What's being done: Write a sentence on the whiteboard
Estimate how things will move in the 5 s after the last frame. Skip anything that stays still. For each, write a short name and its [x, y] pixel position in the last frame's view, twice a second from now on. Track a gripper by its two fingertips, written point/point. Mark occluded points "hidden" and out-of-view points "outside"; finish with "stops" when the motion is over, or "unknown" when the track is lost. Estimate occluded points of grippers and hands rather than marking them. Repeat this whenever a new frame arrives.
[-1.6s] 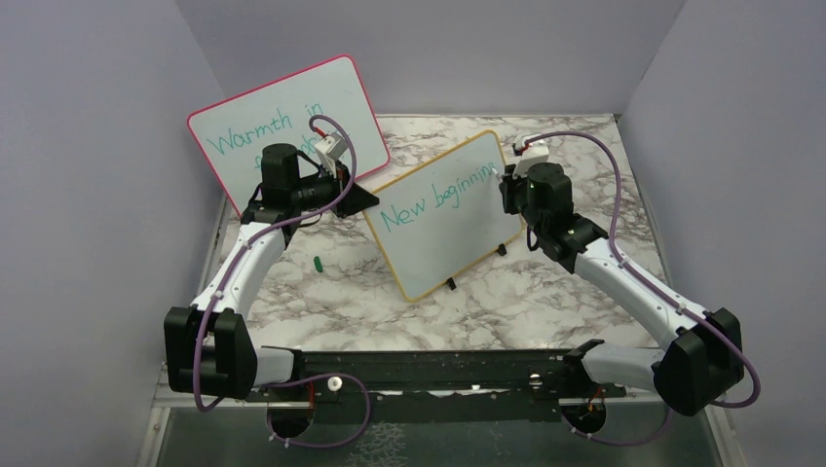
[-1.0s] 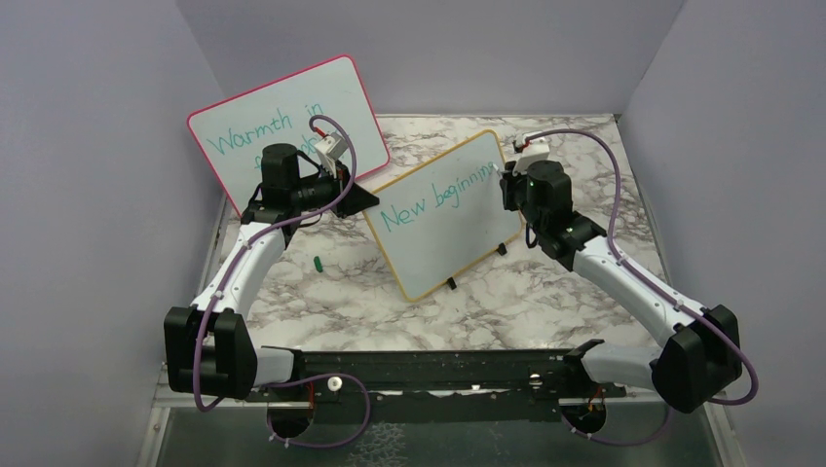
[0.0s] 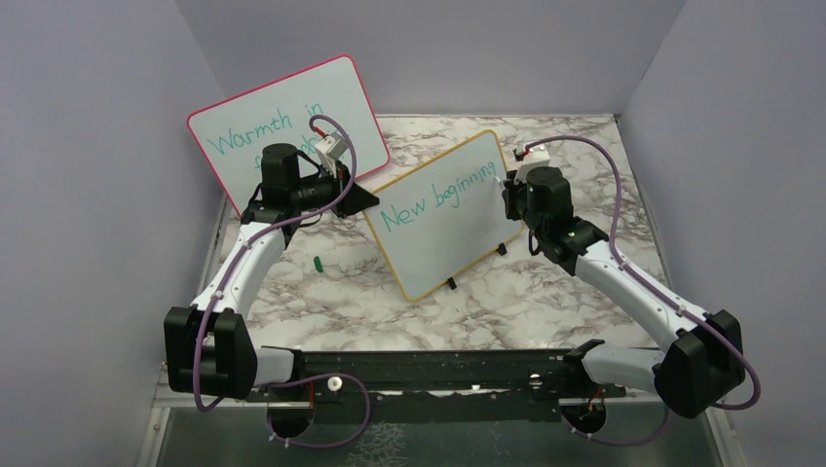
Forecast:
robot's right gripper: [504, 192]/[508, 191] [500, 198]/[504, 197] [509, 189]/[513, 188] [508, 179]/[512, 178] [508, 175]/[512, 175] [505, 175]/[509, 175] [505, 177]/[509, 176] [509, 180]/[513, 179] [508, 183]/[512, 183] [509, 188]/[513, 187] [511, 197]/[515, 196]

